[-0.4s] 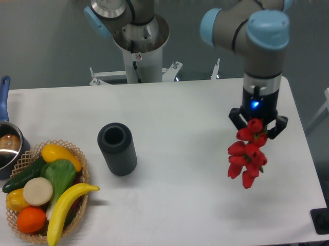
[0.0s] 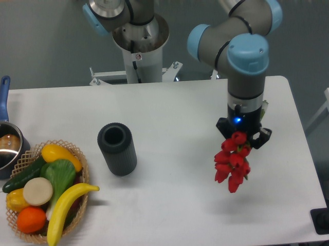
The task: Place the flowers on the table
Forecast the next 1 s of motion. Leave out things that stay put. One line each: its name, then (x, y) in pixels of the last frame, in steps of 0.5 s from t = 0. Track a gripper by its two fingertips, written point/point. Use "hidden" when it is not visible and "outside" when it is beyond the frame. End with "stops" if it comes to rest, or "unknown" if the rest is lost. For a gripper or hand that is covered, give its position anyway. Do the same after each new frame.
red tulip bouquet: (238, 153) (213, 161) (208, 183)
black robot gripper: (237, 145)/(248, 148) (212, 155)/(223, 159) (203, 154)/(234, 166)

